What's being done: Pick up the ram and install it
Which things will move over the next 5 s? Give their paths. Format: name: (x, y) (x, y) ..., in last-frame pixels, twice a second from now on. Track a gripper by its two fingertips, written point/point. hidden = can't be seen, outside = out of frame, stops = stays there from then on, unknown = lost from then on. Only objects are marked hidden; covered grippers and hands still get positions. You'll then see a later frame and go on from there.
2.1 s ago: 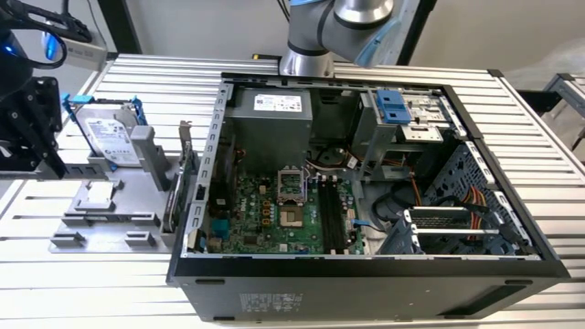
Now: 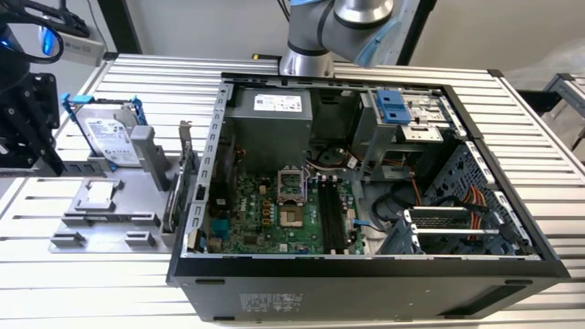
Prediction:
RAM stick: (40, 169) (39, 168) (37, 166) (36, 165) (36, 164) (35, 163) stops
gripper: (53, 170)/(53, 170) (52, 169)/(52, 169) (51, 167)/(51, 167) (50, 166)/(50, 166) (49, 166)/(49, 166) (48, 164)/(48, 164) (46, 162)/(46, 162) (44, 160)/(44, 160) (44, 159)/(44, 159) (45, 159)/(45, 159) (49, 159)/(49, 159)

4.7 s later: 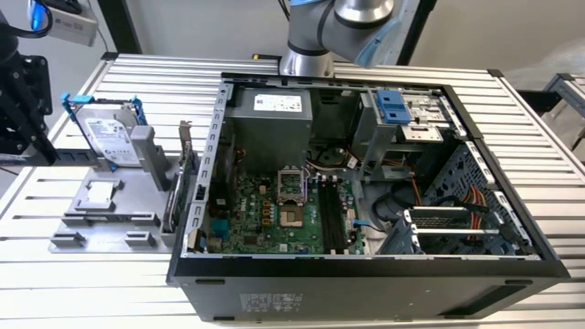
RAM stick: (32, 158) (36, 158) (40, 158) (44, 158) (48, 158) (52, 158) (57, 158) (61, 158) (66, 158) (70, 158) (74, 158)
gripper: (46, 159)/(46, 159) (50, 159)/(50, 159) (55, 159)/(55, 159) (58, 159)/(58, 159) (61, 159)/(61, 159) (66, 159)/(66, 159) (71, 159)/(71, 159) (75, 159)/(75, 159) (79, 159)/(79, 159) (82, 159)/(82, 159) (87, 159)/(87, 159)

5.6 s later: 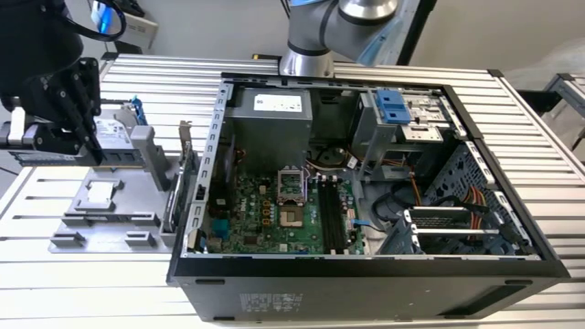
RAM stick: (80, 158) (84, 158) (89, 158) (93, 158) (97, 158) (101, 158) (105, 158) (109, 158) (113, 158) (117, 158) (121, 158)
gripper: (93, 159)/(93, 159) (98, 159)/(98, 159) (102, 159)/(102, 159) (106, 159)/(106, 159) (111, 160)/(111, 160) (115, 160)/(115, 160) (119, 160)/(119, 160) (123, 160)/(123, 160) (127, 160)/(127, 160) (131, 160)/(131, 160) (136, 160)/(136, 160)

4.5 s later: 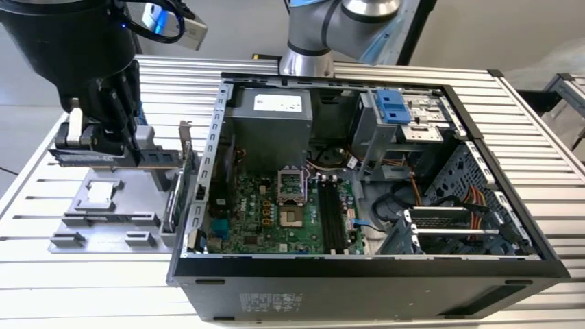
RAM stick: (117, 158) (121, 158) (125, 158) (129, 159) (133, 159) (137, 159) (141, 159) (145, 159) (149, 159) (153, 159) (157, 159)
gripper: (131, 160)/(131, 160) (136, 160)/(136, 160) (140, 160)/(140, 160) (144, 160)/(144, 160) (149, 161)/(149, 161) (153, 161)/(153, 161) (157, 161)/(157, 161) (161, 161)/(161, 161) (165, 161)/(165, 161) (169, 161)/(169, 161) (174, 161)/(174, 161)

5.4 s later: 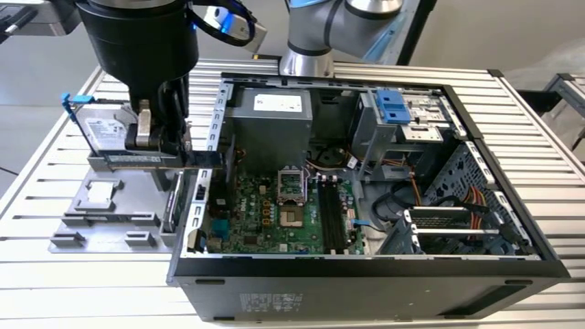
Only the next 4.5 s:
RAM stick: (161, 159) (165, 159) (170, 159) (175, 159) (179, 159) (184, 160) (189, 160) (194, 160) (199, 160) (205, 160)
gripper: (178, 161)/(178, 161) (183, 161)/(183, 161) (187, 161)/(187, 161) (192, 161)/(192, 161) (196, 161)/(196, 161) (201, 161)/(201, 161) (206, 161)/(206, 161) (210, 161)/(210, 161) (215, 161)/(215, 161) (220, 161)/(220, 161)

